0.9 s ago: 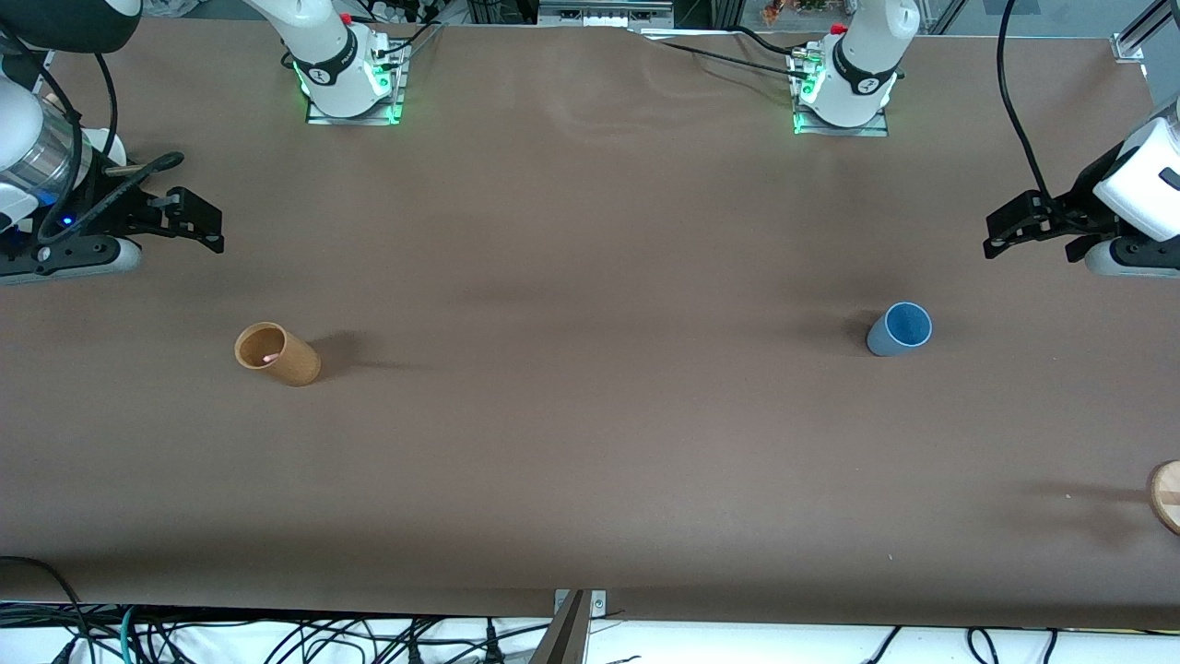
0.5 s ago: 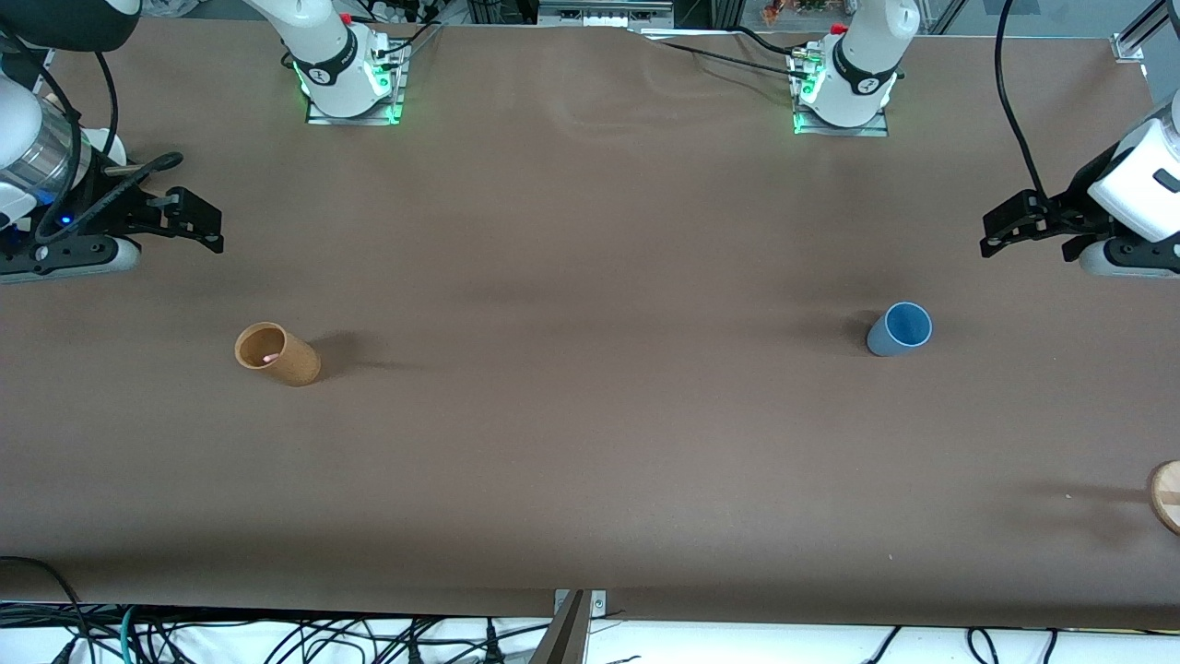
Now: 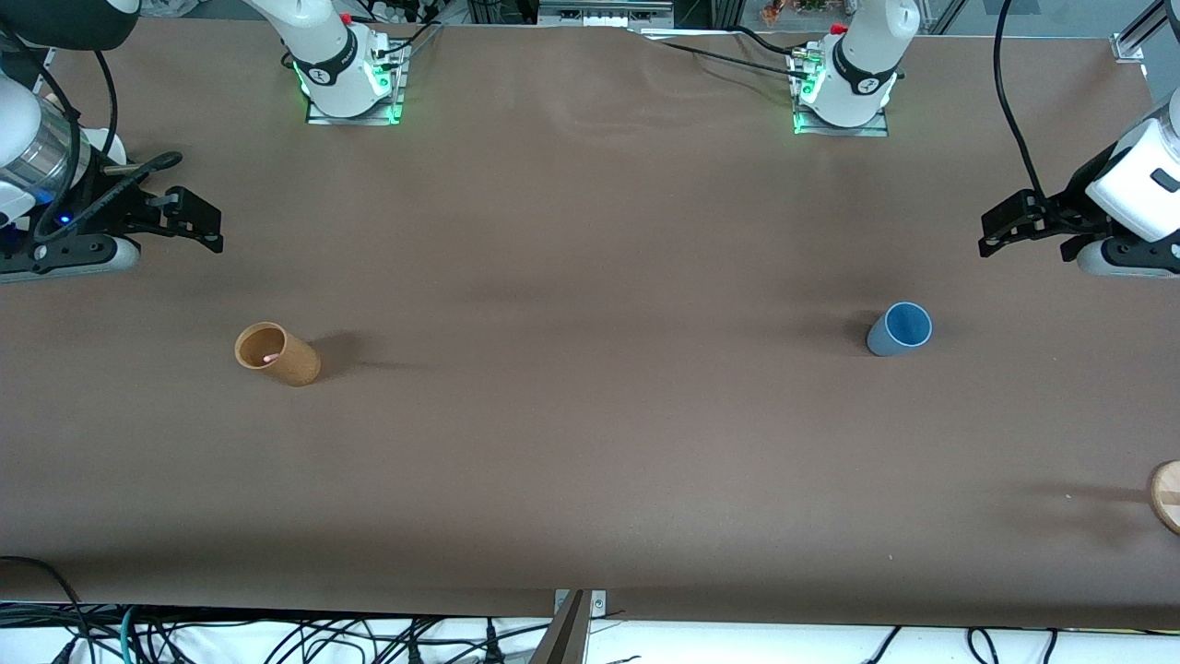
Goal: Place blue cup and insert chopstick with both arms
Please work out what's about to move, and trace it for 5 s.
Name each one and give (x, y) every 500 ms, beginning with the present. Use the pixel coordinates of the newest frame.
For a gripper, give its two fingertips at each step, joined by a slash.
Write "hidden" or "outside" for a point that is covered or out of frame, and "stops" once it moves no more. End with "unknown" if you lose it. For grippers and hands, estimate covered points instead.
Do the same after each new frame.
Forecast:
blue cup: (900, 330) (900, 330) (900, 330) (900, 330) (900, 330) (900, 330) (900, 330) (898, 331) (879, 336) (732, 338) hidden
pink chopstick: (271, 358) (271, 358) (271, 358) (271, 358) (271, 358) (271, 358) hidden hidden hidden hidden (257, 338)
robot's left gripper: (984, 249)/(1059, 253) (970, 262)/(1041, 266) (932, 296)/(997, 299) (872, 326)/(929, 331) (856, 316)/(908, 320) (843, 314)/(893, 317) (843, 321)/(892, 324) (856, 328)/(880, 329) (873, 336)/(875, 336) (714, 333)/(717, 333) (619, 329)/(621, 328)
robot's right gripper: (141, 254)/(217, 247) (140, 254)/(215, 247) (139, 255)/(215, 247) (138, 258)/(213, 251) (172, 304)/(239, 284) (221, 357)/(277, 331) (254, 361)/(296, 341) (265, 362)/(293, 347) (276, 358)/(285, 354) (263, 365)/(268, 362) (239, 352)/(245, 348)

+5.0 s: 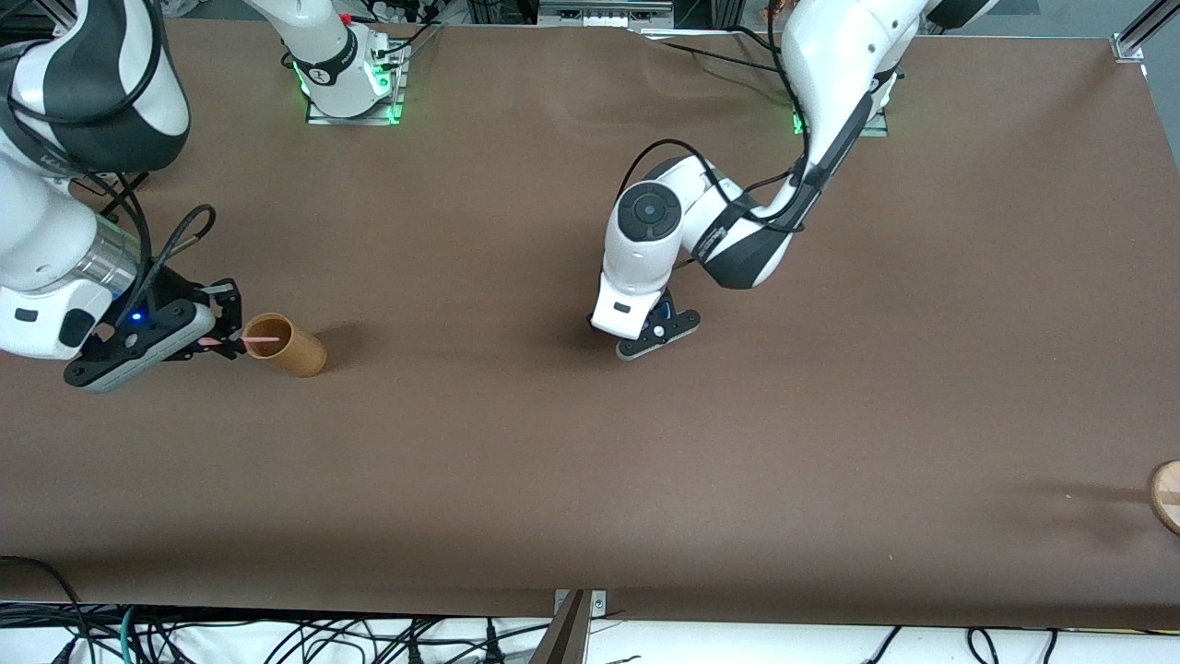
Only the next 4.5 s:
pink chopstick: (247, 339) (357, 323) (447, 311) (507, 310) (588, 326) (623, 331) (627, 340) stops
robot's left gripper: (620, 328)/(623, 327) (615, 337)/(618, 335) (598, 353)/(631, 333) (678, 334)/(738, 320) (944, 312)/(1020, 311) (1058, 270)/(1126, 270) (1007, 242)/(1081, 248) (980, 245)/(1053, 252) stops
robot's right gripper: (234, 353)/(240, 349) (346, 338)/(352, 334) (439, 324)/(445, 321) (497, 320)/(503, 318) (582, 333)/(588, 331) (617, 330)/(623, 328) (614, 330)/(635, 325) (519, 353)/(579, 347) (345, 353)/(411, 345) (200, 294)/(268, 281)

